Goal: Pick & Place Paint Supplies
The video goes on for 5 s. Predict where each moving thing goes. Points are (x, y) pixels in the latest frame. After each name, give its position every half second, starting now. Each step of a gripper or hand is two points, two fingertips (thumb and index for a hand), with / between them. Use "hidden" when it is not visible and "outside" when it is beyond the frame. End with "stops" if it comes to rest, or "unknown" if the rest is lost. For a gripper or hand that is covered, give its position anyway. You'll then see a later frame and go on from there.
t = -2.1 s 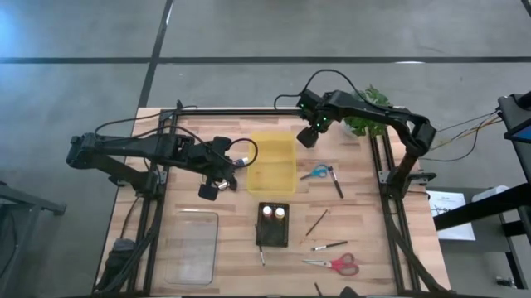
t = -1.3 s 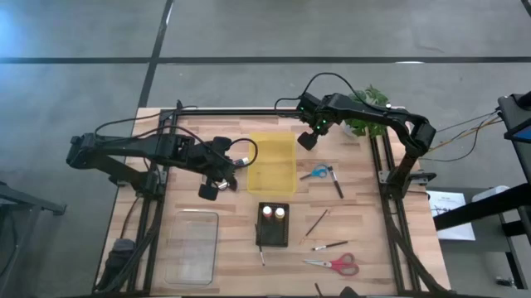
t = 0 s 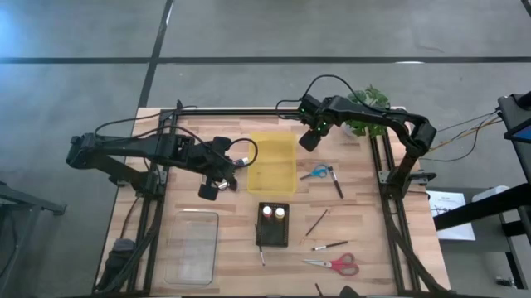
green paint bottle with white cap: hidden hidden (304, 160) (300, 163) (297, 166) (291, 175) (281, 194) (271, 213) hidden hidden hidden
robot's left gripper: (234, 172)/(234, 174) (240, 172)/(240, 174) (267, 180)/(267, 185) (284, 167)/(285, 183) (288, 165)/(290, 175) (287, 162)/(289, 169) (269, 178)/(267, 185) (260, 204)/(256, 212) (268, 226)/(264, 233) (273, 226)/(268, 233) (273, 227)/(268, 233)
robot's right gripper: (312, 138)/(315, 134) (309, 138)/(311, 133) (318, 162)/(318, 156) (311, 166)/(310, 160) (308, 164)/(307, 158) (308, 168)/(306, 156) (316, 169)/(312, 148) (318, 170)/(314, 149) (320, 173)/(316, 153) (318, 177)/(315, 156) (318, 177)/(314, 157)

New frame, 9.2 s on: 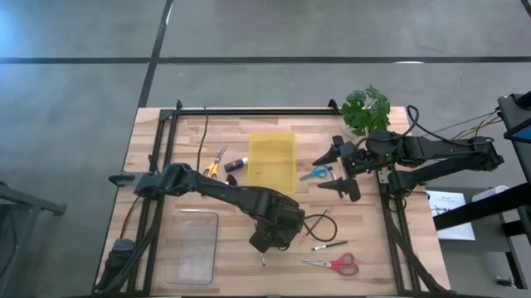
robot's left gripper: (282, 226)/(277, 233) (282, 226)/(277, 233) (283, 227)/(278, 234) (285, 226)/(277, 236) (287, 223)/(278, 234) (275, 199)/(267, 212) (241, 148)/(242, 162) (230, 158)/(232, 169) (230, 158)/(232, 169) (228, 162)/(230, 173) (228, 165)/(229, 171)

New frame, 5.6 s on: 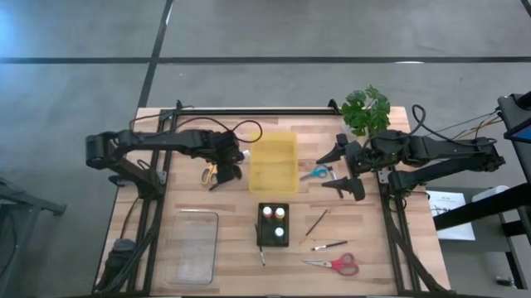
hand on the left: outside outside outside outside outside outside outside (247, 291)/(209, 288) (256, 295)/(223, 290) (237, 296)/(227, 286) (233, 296)/(227, 288)
robot's left gripper: (228, 159)/(230, 165) (225, 161)/(226, 167) (223, 160)/(225, 168) (223, 168)/(225, 179) (233, 141)/(236, 153) (234, 141)/(238, 153) (233, 111)/(234, 124) (232, 127)/(228, 138) (244, 135)/(240, 146) (248, 132)/(244, 143) (247, 140)/(243, 150)

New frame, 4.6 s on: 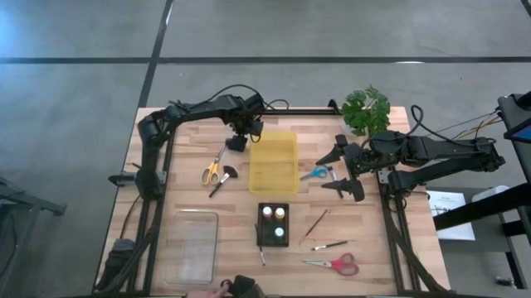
purple paint bottle with white cap: (236, 147) (234, 148) (234, 148) (233, 148) (231, 150) (231, 149) (231, 147) (240, 154) (234, 204) (234, 178) (235, 154)
robot's left gripper: (249, 131)/(245, 142) (247, 141)/(243, 151) (244, 140)/(242, 146) (240, 149)/(236, 155) (238, 155)/(233, 160) (241, 154)/(237, 160) (243, 148)/(241, 153) (252, 153)/(250, 160) (242, 202)/(239, 210) (246, 192)/(244, 199) (236, 144)/(238, 150)

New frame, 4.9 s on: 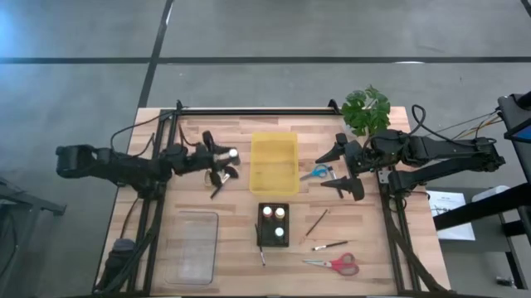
purple paint bottle with white cap: (234, 157) (238, 140) (239, 131) (238, 134) (237, 137) stops
robot's left gripper: (237, 151)/(239, 157) (236, 126)/(240, 131) (241, 122)/(245, 126) (240, 126)/(244, 129) (239, 129)/(243, 132) (240, 131)/(244, 134) (235, 129)/(246, 137) (236, 121)/(247, 130) (232, 115)/(236, 128) (234, 127)/(233, 137) (237, 128)/(235, 138)

